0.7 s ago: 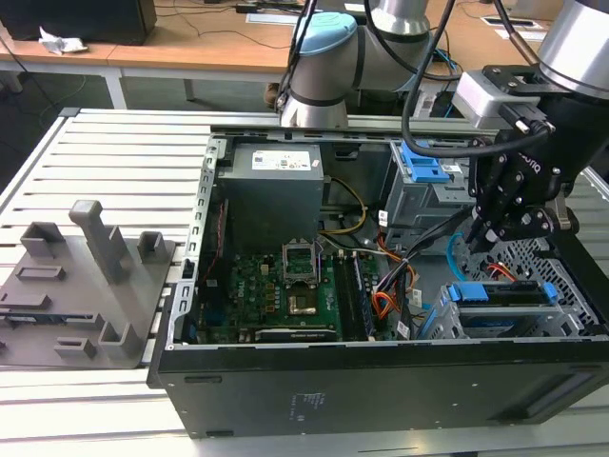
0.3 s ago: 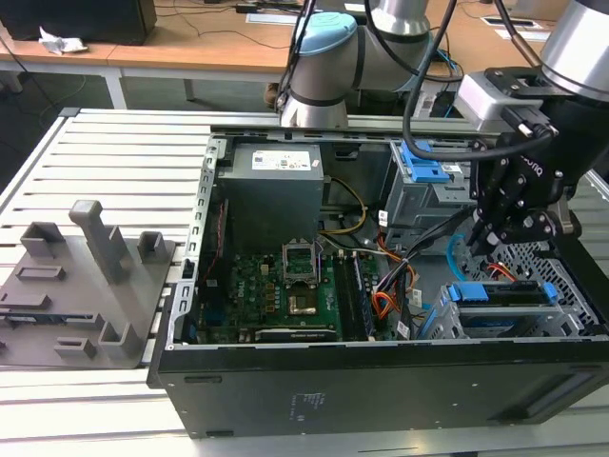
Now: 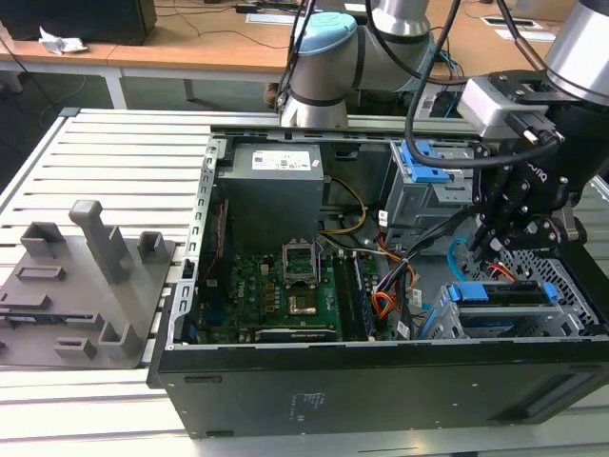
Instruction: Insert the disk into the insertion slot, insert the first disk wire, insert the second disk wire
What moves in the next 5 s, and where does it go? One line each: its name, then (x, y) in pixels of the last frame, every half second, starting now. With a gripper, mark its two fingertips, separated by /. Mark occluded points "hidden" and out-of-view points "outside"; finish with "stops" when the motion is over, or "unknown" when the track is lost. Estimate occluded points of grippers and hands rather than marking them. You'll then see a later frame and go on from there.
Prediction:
blue SATA cable: (459, 256) (462, 259) (466, 261) (470, 261) (473, 261) stops
gripper: (478, 249)/(481, 254) (485, 263)/(488, 268) (489, 268)/(493, 273) (499, 271)/(502, 276) (501, 272)/(504, 277) (503, 273)/(505, 279) (504, 275)/(507, 280) stops

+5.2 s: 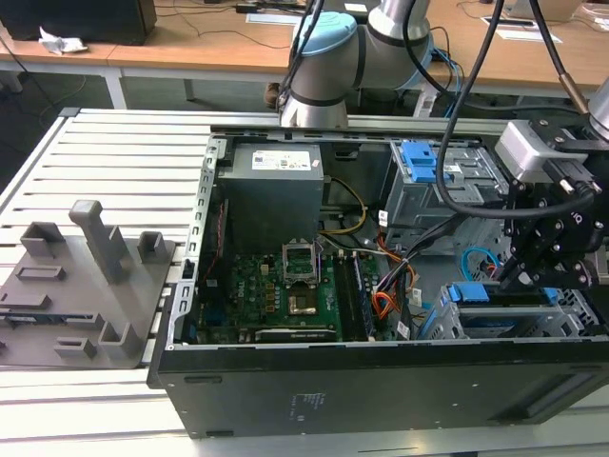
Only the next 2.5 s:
gripper: (506, 278)/(509, 284) (505, 280)/(508, 285) (505, 280)/(507, 286) (506, 273)/(512, 285) (518, 256)/(525, 267) (526, 254)/(526, 254)

